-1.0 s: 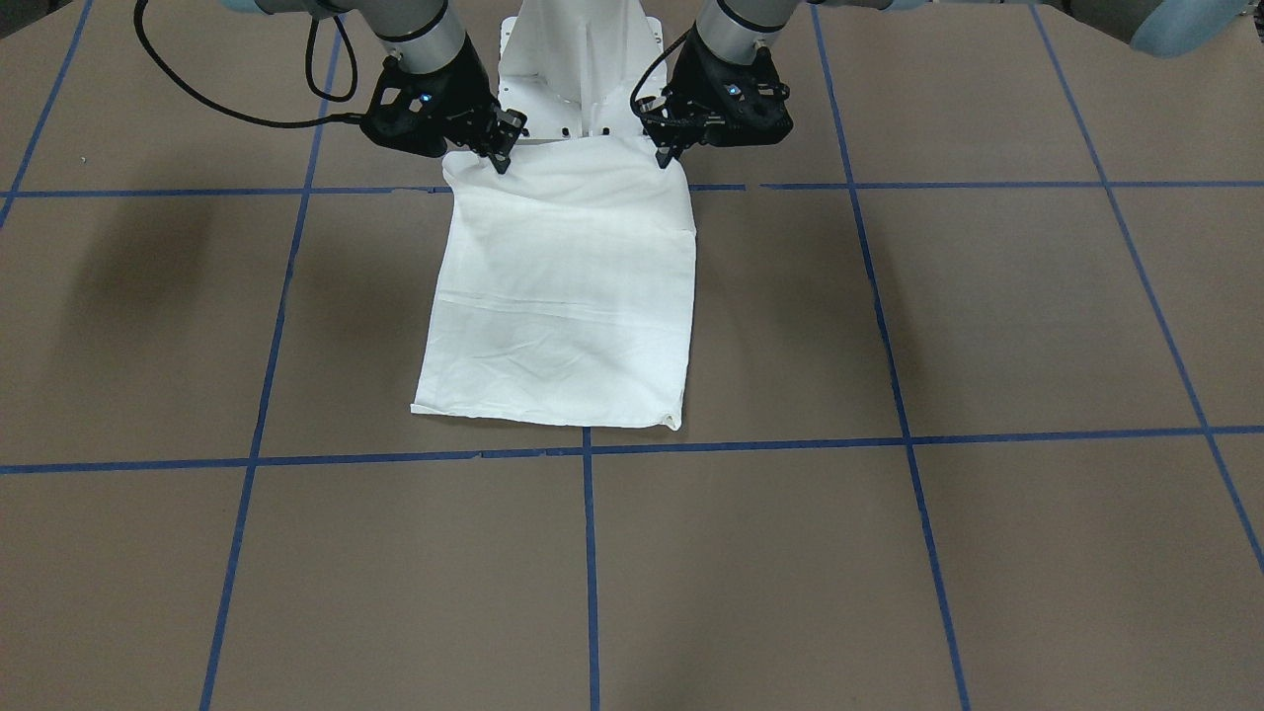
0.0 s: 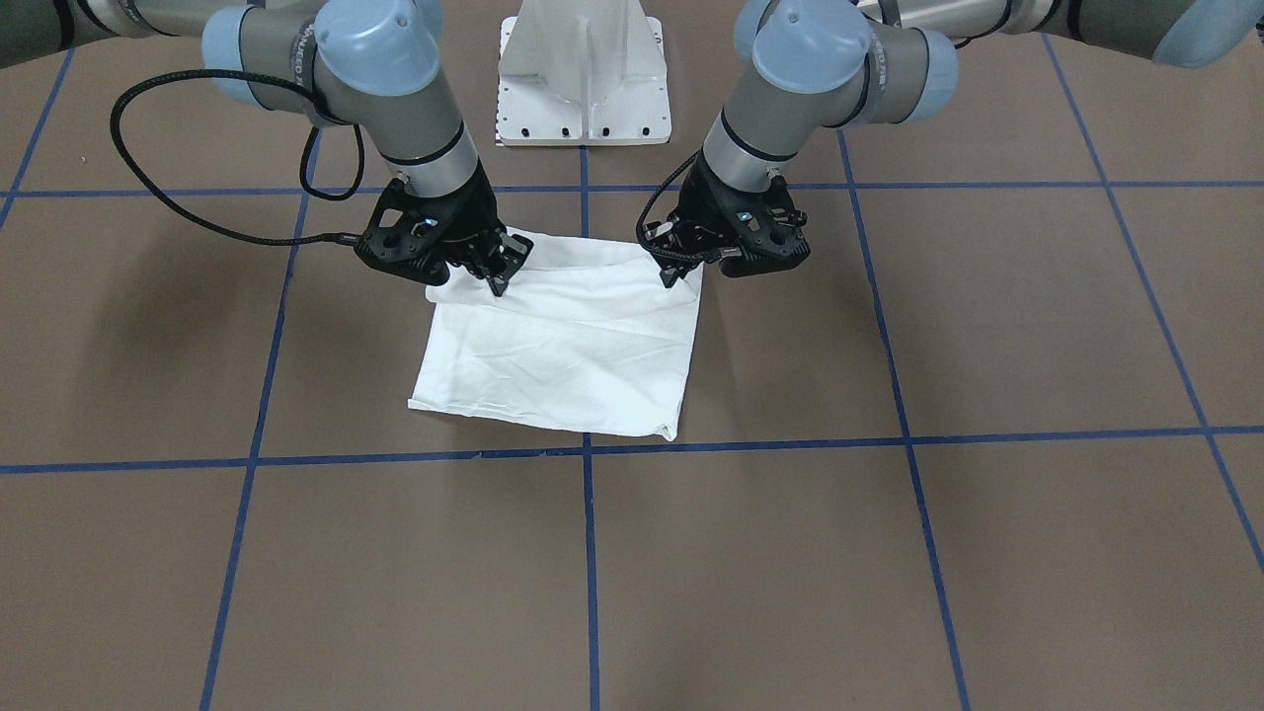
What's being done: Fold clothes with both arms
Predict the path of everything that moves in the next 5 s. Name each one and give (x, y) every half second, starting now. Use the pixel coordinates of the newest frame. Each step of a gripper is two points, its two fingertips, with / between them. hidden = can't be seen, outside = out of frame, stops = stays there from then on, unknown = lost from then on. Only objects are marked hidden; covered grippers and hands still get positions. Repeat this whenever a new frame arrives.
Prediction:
robot's left gripper: (667, 293)/(665, 293) (656, 337)/(654, 337) (667, 357)/(665, 357) (672, 359)/(656, 363) (712, 359)/(649, 376) (777, 369)/(713, 384) (987, 389)/(914, 393) (1258, 374)/(1170, 370) outside outside outside
robot's right gripper: (498, 309)/(492, 308) (491, 343)/(485, 341) (493, 357)/(488, 355) (496, 368)/(469, 358) (516, 374)/(448, 351) (518, 369)/(446, 356) (355, 413)/(269, 412) (34, 407)/outside outside outside outside

